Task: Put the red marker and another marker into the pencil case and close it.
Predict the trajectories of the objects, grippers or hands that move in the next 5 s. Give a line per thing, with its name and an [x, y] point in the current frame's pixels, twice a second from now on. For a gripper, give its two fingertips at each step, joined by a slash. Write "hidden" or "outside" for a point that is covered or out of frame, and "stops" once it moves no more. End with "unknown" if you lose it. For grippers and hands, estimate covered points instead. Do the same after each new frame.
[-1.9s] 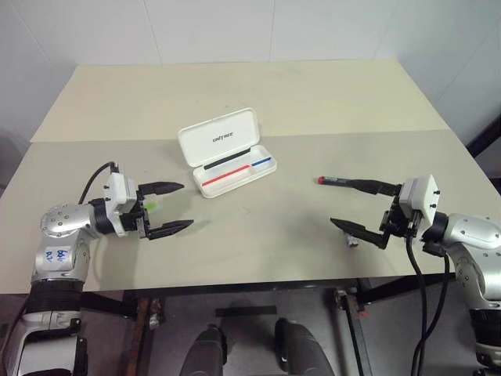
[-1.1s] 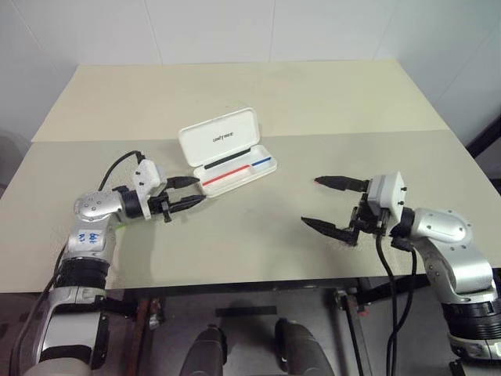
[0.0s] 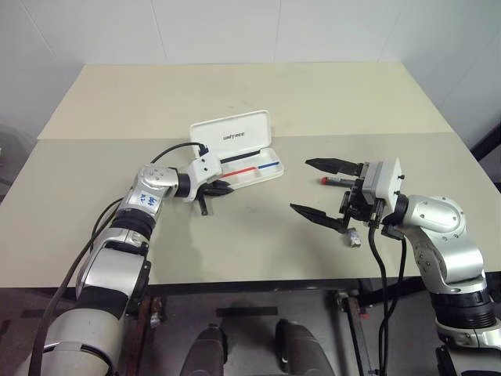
white pencil case: [236, 151] [247, 161] [251, 176] [253, 185] [250, 185] [247, 186] [247, 186] [243, 186] stops
red and black marker: [348, 183] [351, 184] [351, 184] [350, 184] [346, 182] [343, 181] [344, 181] [341, 180] [338, 185] stops
green highlighter: hidden hidden hidden [138, 213] [134, 215] [130, 216] [129, 218] [126, 219] stops
small grey eraser: [354, 238] [356, 240] [356, 239] [355, 239] [351, 237] [348, 235] [348, 236] [346, 235] [343, 232] stops
left gripper: [230, 184]/[234, 190] [234, 193]/[237, 200] [237, 209]/[240, 217] [240, 216]/[242, 233] [233, 203]/[234, 229] [225, 190]/[227, 226] [196, 180]/[200, 215] [168, 179]/[176, 214] [166, 180]/[175, 214] [171, 181]/[179, 215] [173, 183]/[181, 216]
right gripper: [305, 161]/[290, 204] [303, 151]/[287, 197] [298, 153]/[283, 198] [299, 155]/[285, 198] [317, 159]/[306, 197] [336, 164]/[327, 197] [337, 165]/[332, 195] [342, 168]/[337, 191] [340, 179]/[336, 188] [329, 178]/[327, 191] [333, 172]/[329, 189]

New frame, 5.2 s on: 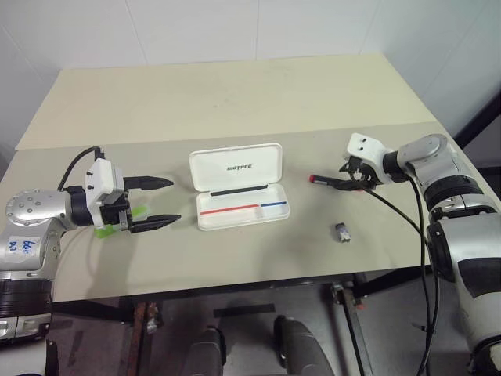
red and black marker: [337, 183] [339, 190] [320, 189] [269, 183] [244, 199] [246, 199] [248, 200] [250, 199] [251, 199] [254, 200] [256, 200]
green highlighter: [123, 221] [124, 220] [119, 224] [122, 221] [123, 220] [122, 221] [124, 220] [125, 219] [127, 218] [136, 218] [144, 219]
left gripper: [174, 183]/[182, 216] [175, 179]/[182, 212] [172, 184]/[179, 217] [163, 199]/[171, 231] [170, 196]/[180, 228] [174, 198]/[184, 229] [161, 202]/[172, 231] [138, 207]/[150, 232] [114, 211]/[128, 233] [125, 213]/[137, 230] [136, 216]/[145, 228]
right gripper: [338, 170]/[333, 187] [342, 186]/[338, 195] [322, 183]/[319, 193] [270, 177]/[270, 188] [244, 191]/[245, 201] [227, 173]/[233, 203] [240, 171]/[245, 210] [282, 180]/[283, 218] [324, 188]/[320, 227] [322, 187]/[318, 226] [321, 186]/[316, 226]

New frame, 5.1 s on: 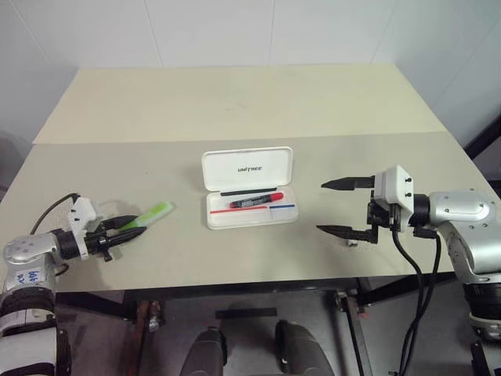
green highlighter: [146, 219] [194, 213] [240, 209] [243, 216] [243, 217] [242, 216] [242, 213] stops
left gripper: [139, 216]/[147, 227] [187, 209]/[193, 222] [231, 205]/[235, 219] [236, 201]/[240, 225] [238, 197]/[242, 226] [240, 192]/[245, 223] [241, 189]/[247, 221] [242, 186]/[249, 218] [248, 207]/[249, 239] [244, 199]/[247, 231] [241, 196]/[245, 228]
right gripper: [321, 186]/[315, 226] [320, 193]/[312, 231] [321, 199]/[311, 235] [324, 196]/[310, 233] [323, 194]/[308, 231] [322, 193]/[306, 229] stops

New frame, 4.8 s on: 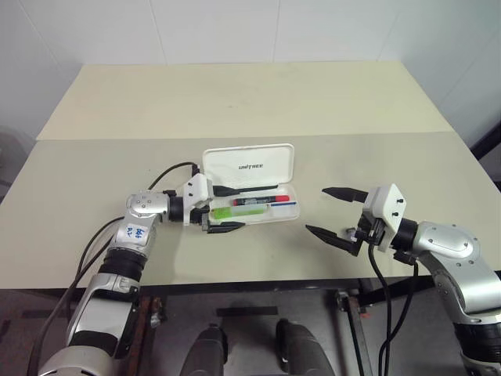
small grey eraser: [353, 237] [353, 237] [353, 237] [353, 237] [354, 237] [348, 232] [318, 204] [285, 204] [280, 206] stops
left gripper: [241, 192]/[246, 224] [242, 203]/[243, 234] [241, 208]/[241, 241] [234, 199]/[234, 234] [219, 189]/[221, 225] [219, 188]/[222, 224] [217, 190]/[221, 226] [212, 193]/[218, 229] [207, 196]/[214, 231] [208, 192]/[215, 228] [204, 196]/[209, 215]
right gripper: [321, 190]/[305, 226] [321, 189]/[304, 225] [323, 190]/[304, 224] [335, 200]/[310, 223] [361, 219]/[329, 229] [353, 228]/[328, 233] [317, 197]/[307, 205] [284, 198]/[279, 208] [277, 200]/[274, 210] [271, 176]/[273, 208] [316, 183]/[308, 219]

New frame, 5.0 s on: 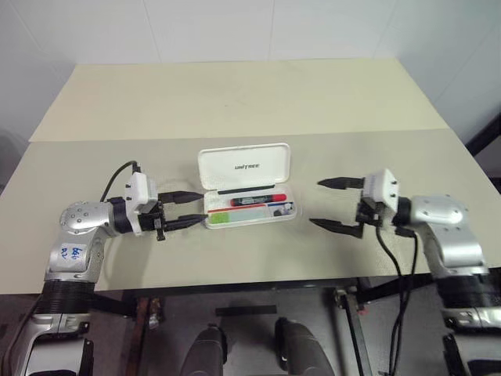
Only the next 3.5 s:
white pencil case: [247, 186] [246, 186] [250, 191] [256, 200] [257, 206] stops
left gripper: [204, 196]/[209, 215] [185, 187]/[187, 193] [196, 176]/[198, 178] [226, 169]/[227, 172] [243, 199]/[245, 202] [252, 204]/[253, 207] [229, 198]/[232, 206] [180, 201]/[191, 236]

